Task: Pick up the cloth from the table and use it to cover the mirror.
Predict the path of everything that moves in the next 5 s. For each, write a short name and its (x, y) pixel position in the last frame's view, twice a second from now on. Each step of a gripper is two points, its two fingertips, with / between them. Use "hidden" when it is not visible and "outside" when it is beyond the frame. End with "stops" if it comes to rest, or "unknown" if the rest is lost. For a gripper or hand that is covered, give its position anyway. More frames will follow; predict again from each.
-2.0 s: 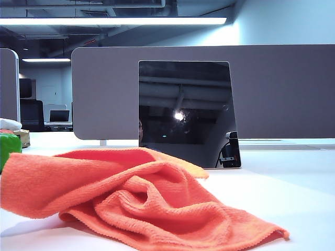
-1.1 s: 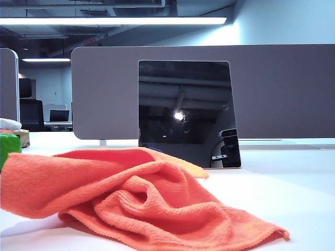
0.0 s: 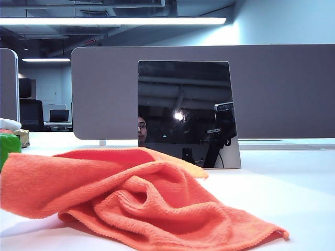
orange cloth: (133, 196) (133, 196) (133, 196) (133, 196) (133, 196) (133, 196) (134, 200) (137, 198) (149, 183) (168, 150) (174, 107)
robot's left gripper: outside (53, 108)/(54, 107) (73, 114)/(73, 113) (73, 115)/(73, 114) (72, 115)/(72, 115) (72, 115)/(73, 115) (71, 117)/(72, 116) (71, 117)/(72, 116) (70, 117)/(71, 116) (81, 111)/(88, 104) (100, 134)/(108, 128)
robot's right gripper: outside outside (244, 80)/(246, 82) (216, 161)/(226, 158) (205, 186)/(211, 169) (191, 183)/(196, 162) (192, 207)/(196, 183) (188, 191)/(188, 188) (177, 126)/(178, 125) (171, 45)/(173, 44) outside

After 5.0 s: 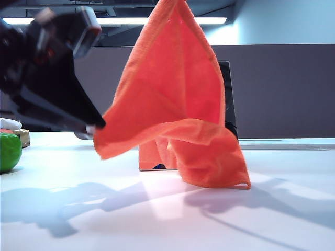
orange cloth: (174, 107) (183, 108) (187, 109) (185, 108) (185, 107) (188, 102) (197, 91) (188, 87) (167, 83) (160, 80) (171, 77)
robot's left gripper: (99, 131)/(107, 124) (115, 157)/(123, 151) (128, 157)/(137, 152) (129, 169)/(139, 162) (136, 154)/(138, 153) (118, 151)/(119, 151) (123, 98)/(124, 98) (113, 29)/(114, 29) outside (83, 2)/(84, 1) (101, 9)/(102, 8)
robot's right gripper: outside outside outside outside outside outside outside (259, 4)/(261, 2) (255, 14)/(257, 12) (253, 11)/(255, 10) (257, 13)/(259, 12)

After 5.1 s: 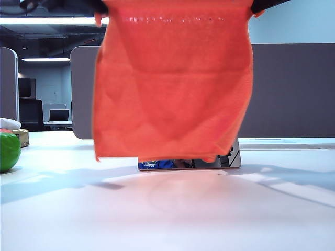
orange cloth: (173, 76) (177, 96) (182, 98) (185, 94) (185, 103) (180, 106) (178, 108) (174, 111) (175, 111) (162, 124) (145, 140)
robot's left gripper: (102, 14)/(103, 14) (110, 37)/(111, 37) (111, 50)/(112, 50) (122, 46)/(123, 45) (123, 63)/(124, 63) (120, 63)/(121, 63) (121, 65)/(122, 65) (121, 76)/(122, 76) (122, 76)/(123, 76) (109, 85)/(110, 85) (112, 85)/(113, 85)
robot's right gripper: (256, 13)/(258, 12) (254, 32)/(256, 32) (244, 38)/(246, 37) (250, 30)/(252, 29) (244, 44)/(246, 43) (242, 52)/(244, 51) (243, 56)/(245, 56) (242, 63)/(244, 62) (247, 63)/(249, 63) (265, 68)/(268, 67) (260, 40)/(269, 37)

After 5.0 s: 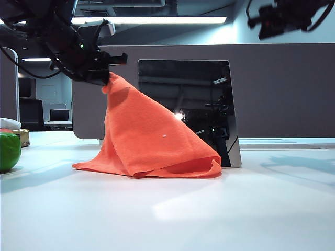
orange cloth: (145, 140) (139, 128) (118, 96) (112, 65) (92, 49) (42, 77) (49, 92) (69, 74) (81, 68) (80, 69) (77, 66)
robot's left gripper: (111, 86)/(112, 86) (116, 73)/(117, 73) (112, 13)/(113, 13) outside outside outside outside outside outside outside outside
robot's right gripper: (261, 46)/(269, 44) (236, 19)/(244, 20) (158, 42)/(173, 49) (103, 29)/(127, 33) (104, 20)/(130, 21) outside/(101, 8) outside outside (31, 42)/(87, 51) (40, 43)/(97, 53) (35, 38)/(100, 52)

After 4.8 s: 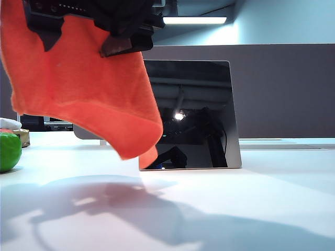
orange cloth: (81, 69) (73, 63) (74, 58) (89, 54) (109, 51) (122, 50) (109, 53) (90, 58) (106, 63) (112, 66) (100, 71)
robot's right gripper: (42, 43)/(100, 53) (25, 28)/(94, 48) (24, 22)/(91, 44) (48, 28)/(111, 45) (69, 32)/(129, 44) (91, 35)/(149, 42) (111, 38)/(133, 40) (93, 38)/(106, 40) (101, 40)/(121, 39) (114, 58)/(147, 52) (127, 77)/(164, 68)

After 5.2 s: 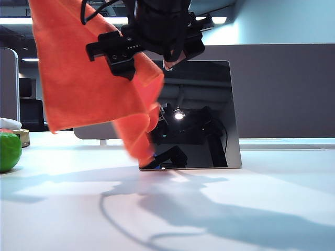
orange cloth: (95, 73) (61, 91) (64, 90) (66, 90) (68, 89) (71, 87) (94, 79) (137, 78) (171, 87) (190, 95) (197, 98)
robot's left gripper: outside outside outside outside outside outside outside outside (101, 21)/(102, 21) (123, 40)/(124, 39) (131, 46)/(132, 46)
robot's right gripper: (128, 77)/(165, 68) (136, 78)/(172, 68) (131, 80)/(176, 68) (130, 81)/(175, 67) (131, 82)/(166, 63) (147, 73)/(151, 71) (166, 31)/(168, 30) (202, 7)/(204, 5) (240, 24)/(242, 22) (253, 29)/(255, 28) (253, 33)/(255, 32)

